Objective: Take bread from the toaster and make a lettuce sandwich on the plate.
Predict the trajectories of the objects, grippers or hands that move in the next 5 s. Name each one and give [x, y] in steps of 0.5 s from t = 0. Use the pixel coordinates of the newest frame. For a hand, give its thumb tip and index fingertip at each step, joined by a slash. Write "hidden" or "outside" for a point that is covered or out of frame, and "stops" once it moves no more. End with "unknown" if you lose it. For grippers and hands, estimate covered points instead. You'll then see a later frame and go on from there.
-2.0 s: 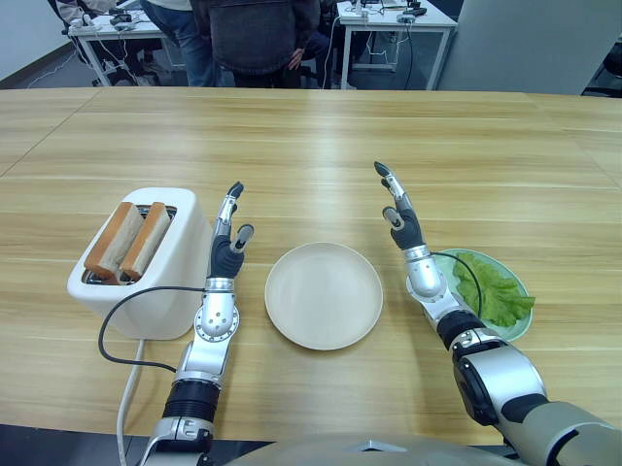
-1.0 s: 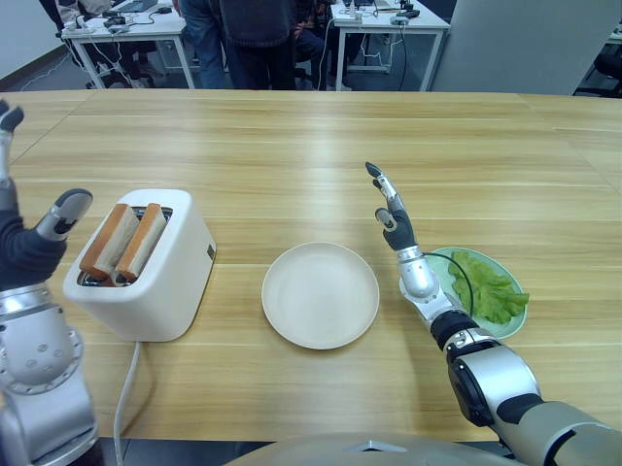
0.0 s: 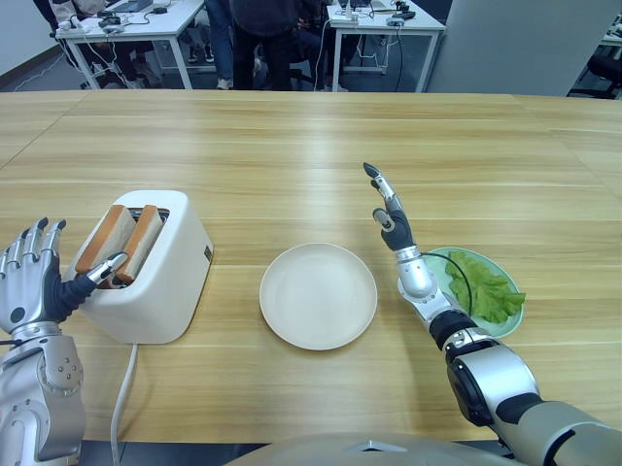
bread slice: [115, 249] [111, 247] [116, 242] [63, 147] [205, 171] [324, 235] [329, 292] [330, 292] [326, 297] stops
left robot hand: [124, 256]/[63, 222] [106, 255]/[73, 239] [111, 249]/[85, 237] [51, 152]/[27, 144] [187, 164]/[171, 151] [306, 218]/[298, 201] [318, 270]/[314, 255] [322, 263]/[323, 249] [304, 254]/[298, 220] [299, 220]/[278, 169] [288, 214]/[262, 161]
right robot hand: [376, 212]/[365, 164] [377, 212]/[366, 165] [376, 213]/[365, 165] [372, 214]/[361, 166] [395, 201]/[392, 152] [411, 191]/[412, 141] [406, 191]/[405, 143] [403, 192]/[401, 143] [401, 193]/[398, 143] [456, 205]/[465, 139] [484, 258]/[494, 200]

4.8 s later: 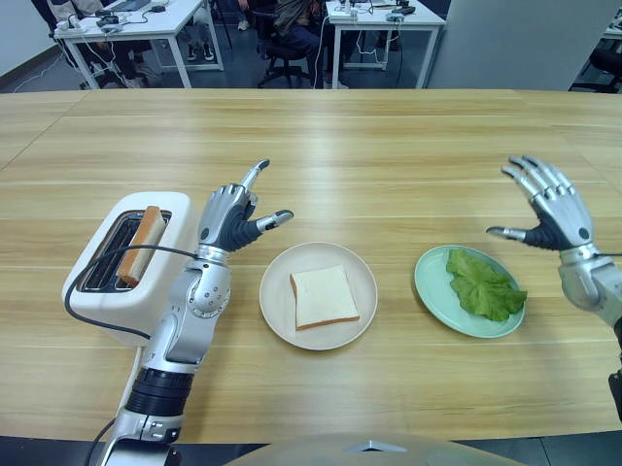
lettuce leaf: [485, 287] [485, 287] [483, 286] [490, 278] [487, 260] [466, 238] [406, 243] [337, 261] [325, 269] [320, 263] [315, 257]
green plate: [472, 292] [472, 292] [472, 292] [481, 283] [485, 279] stops
left robot hand: [292, 214]/[268, 161] [284, 214]/[254, 161] [284, 217]/[254, 166] [283, 217]/[253, 167] [283, 216]/[253, 166] [283, 215]/[251, 166] [284, 218]/[253, 170] [286, 222]/[256, 175] [286, 223]/[258, 178] [290, 224]/[263, 179] [294, 225]/[268, 180]
right robot hand: [488, 230]/[502, 169] [479, 301]/[482, 247] [477, 316]/[483, 267] [490, 302]/[489, 270] [496, 273]/[489, 251] [480, 247]/[471, 227] [420, 246]/[409, 229] [350, 258]/[338, 245] [336, 267]/[323, 255] [332, 261]/[319, 249] [327, 255]/[315, 243]

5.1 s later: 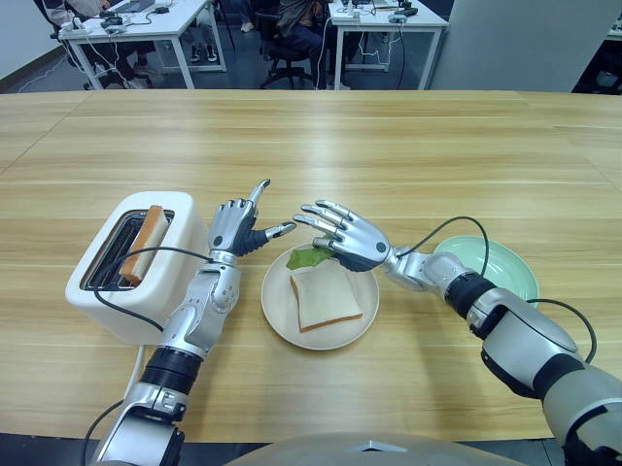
bread slice: [147, 249] [147, 249] [147, 249] [147, 249] [147, 249] [147, 249] [145, 237] [136, 176] [126, 114] [246, 163] [314, 268]
lettuce leaf: [314, 256] [314, 275] [310, 285] [304, 285] stops
left robot hand: [294, 225]/[269, 181] [295, 226]/[270, 182] [295, 227]/[270, 183] [285, 217]/[259, 162] [263, 193]/[235, 107] [149, 216]/[89, 174] [166, 230]/[122, 205] [143, 166]/[103, 139] [119, 101]/[84, 73] [241, 148]/[226, 125] [316, 245]/[314, 231]
right robot hand: [327, 253]/[314, 242] [330, 283]/[308, 259] [334, 308]/[304, 267] [354, 288]/[330, 231] [395, 214]/[400, 148] [400, 210]/[407, 145] [403, 207]/[409, 142] [400, 209]/[406, 145] [397, 210]/[403, 148] [400, 204]/[410, 142] [405, 201]/[417, 138]

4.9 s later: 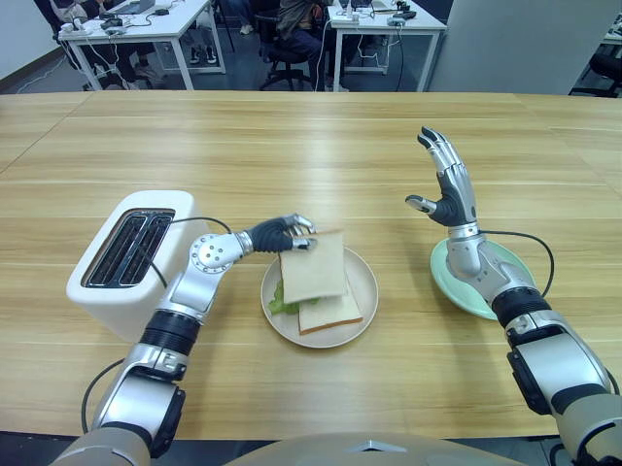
bread slice: [313, 266] [321, 278] [323, 284] [323, 288] [325, 291] [328, 295] stops
left robot hand: [315, 243]/[313, 228] [321, 253]/[319, 241] [322, 259]/[321, 248] [320, 262]/[320, 251] [315, 243]/[315, 226] [307, 209]/[308, 182] [300, 176]/[300, 138] [280, 180]/[274, 119] [254, 275]/[288, 230] [263, 307]/[288, 276] [273, 340]/[289, 321]
right robot hand: [406, 199]/[419, 137] [399, 207]/[408, 145] [384, 267]/[365, 205] [370, 326]/[325, 265] [364, 340]/[314, 288] [359, 342]/[310, 300] [355, 344]/[306, 312] [403, 266]/[328, 208] [449, 297]/[363, 260] [426, 324]/[365, 299] [402, 351]/[368, 337]

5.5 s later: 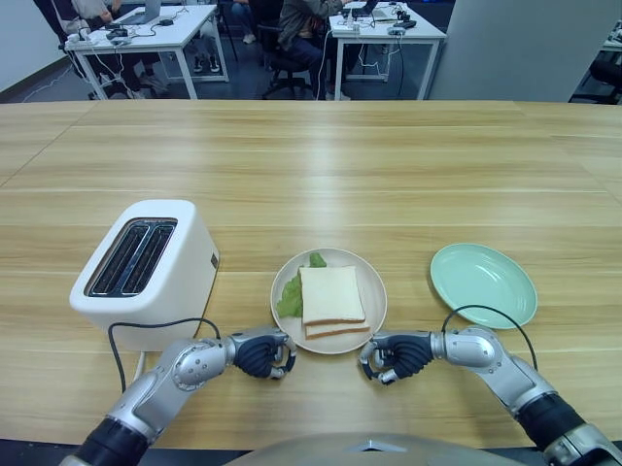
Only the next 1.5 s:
bread slice: [333, 307] [333, 281] [332, 256] [333, 243]
bread slice: [331, 295] [331, 271] [331, 247] [332, 235]
lettuce leaf: [309, 287] [311, 264] [312, 240] [314, 228]
beige plate: [328, 301] [329, 276] [329, 252] [331, 239]
left robot hand: [283, 373]/[290, 367] [288, 344]/[294, 338] [293, 316]/[299, 310] [273, 263]/[296, 231]
right robot hand: [379, 379]/[370, 376] [371, 349]/[362, 347] [362, 320]/[354, 317] [385, 250]/[346, 230]

